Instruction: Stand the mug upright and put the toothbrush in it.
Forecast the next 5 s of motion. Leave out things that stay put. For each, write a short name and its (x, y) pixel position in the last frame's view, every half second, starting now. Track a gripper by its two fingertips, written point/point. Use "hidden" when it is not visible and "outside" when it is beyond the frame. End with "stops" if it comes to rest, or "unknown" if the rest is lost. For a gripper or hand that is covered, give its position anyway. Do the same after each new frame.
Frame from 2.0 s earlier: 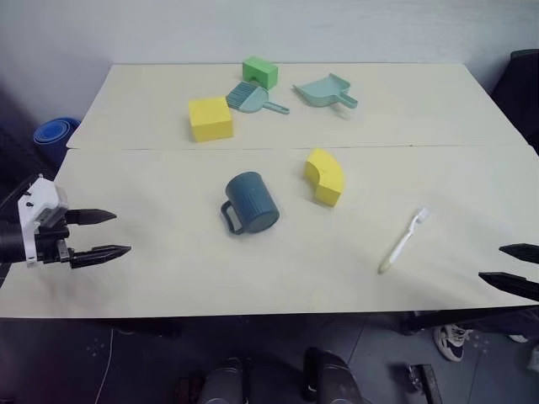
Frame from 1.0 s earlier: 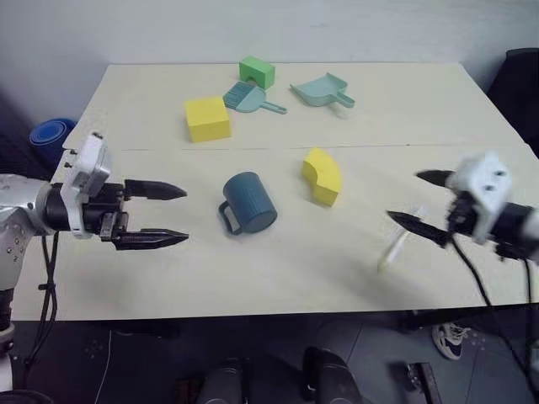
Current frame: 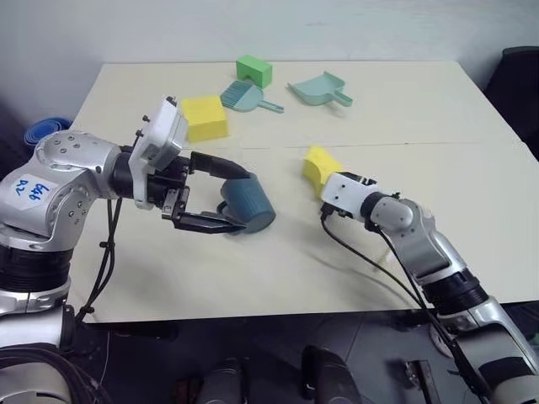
blue mug: (247, 203) (243, 203) (252, 202) (251, 201) (252, 201) (252, 201) (251, 201) (256, 199) (262, 200) stops
yellow curved block: (324, 173) (367, 177) (376, 184) (375, 184) (412, 194) (471, 208) (529, 223) (523, 234) (525, 242) stops
white toothbrush: (400, 238) (395, 237) (405, 240) (404, 239) (406, 239) (405, 239) (404, 239) (408, 242) (414, 244) stops
left gripper: (251, 176)/(247, 227) (264, 167)/(260, 217) (266, 167)/(262, 218) (265, 165)/(260, 215) (274, 166)/(268, 216) (289, 172)/(281, 222) (304, 177)/(294, 228) (306, 182)/(294, 234) (241, 163)/(250, 198) (211, 187)/(233, 195) (226, 190)/(237, 195)
right gripper: (335, 173)/(321, 194) (375, 172)/(356, 191) (389, 169)/(370, 193) (386, 177)/(374, 203) (416, 193)/(407, 215) (476, 206)/(466, 226) (537, 219)/(524, 237) (534, 217)/(536, 239) (423, 177)/(405, 216) (372, 172)/(357, 221) (364, 169)/(348, 218)

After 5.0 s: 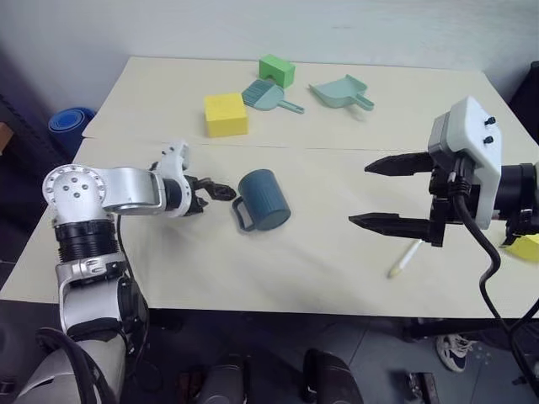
blue mug: (263, 200) (263, 200) (267, 199) (269, 201) (264, 206) (267, 207) (296, 176) (326, 165) (333, 188) (334, 191) (321, 190)
white toothbrush: (415, 245) (414, 244) (415, 246) (419, 248) (420, 249) (420, 249) (421, 250) (421, 250) (422, 249) (425, 252) (413, 246)
left gripper: (226, 190)/(237, 195) (237, 199)/(245, 205) (243, 198)/(250, 205) (248, 200)/(248, 211) (248, 202)/(243, 213) (253, 197)/(247, 209) (276, 157)/(273, 186) (303, 140)/(302, 179) (317, 166)/(315, 182) (253, 159)/(260, 183) (252, 173)/(246, 210)
right gripper: (364, 169)/(348, 218) (361, 168)/(344, 218) (364, 157)/(341, 207) (366, 148)/(339, 197) (368, 144)/(339, 193) (375, 150)/(345, 197) (387, 153)/(358, 197) (409, 160)/(379, 200) (445, 187)/(412, 221) (502, 248)/(464, 269) (509, 254)/(465, 261)

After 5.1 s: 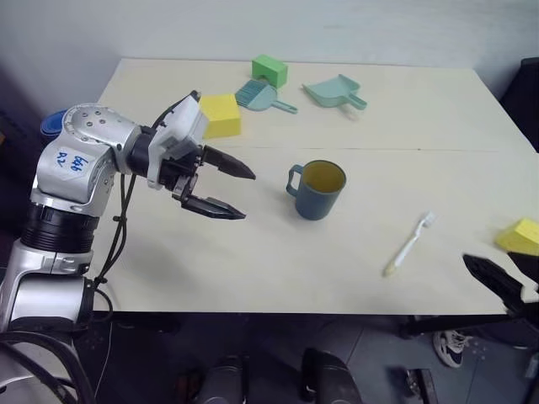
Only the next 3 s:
blue mug: (318, 189) (318, 189) (313, 188) (307, 187) (303, 187) (305, 187) (309, 188)
yellow curved block: (520, 237) (522, 239) (518, 234) (514, 228) (512, 226) (514, 227) (517, 231)
white toothbrush: (409, 244) (410, 245) (406, 231) (386, 187) (323, 114) (302, 152) (298, 160)
left gripper: (256, 178)/(246, 216) (272, 180)/(260, 221) (273, 173)/(263, 215) (266, 162)/(260, 205) (244, 131)/(250, 172) (232, 118)/(242, 158) (224, 129)/(231, 168)
right gripper: (507, 252)/(462, 256) (419, 238)/(398, 230) (408, 229)/(395, 223) (390, 182)/(380, 180) (333, 94)/(320, 92) (358, 127)/(338, 143) (411, 151)/(392, 193)

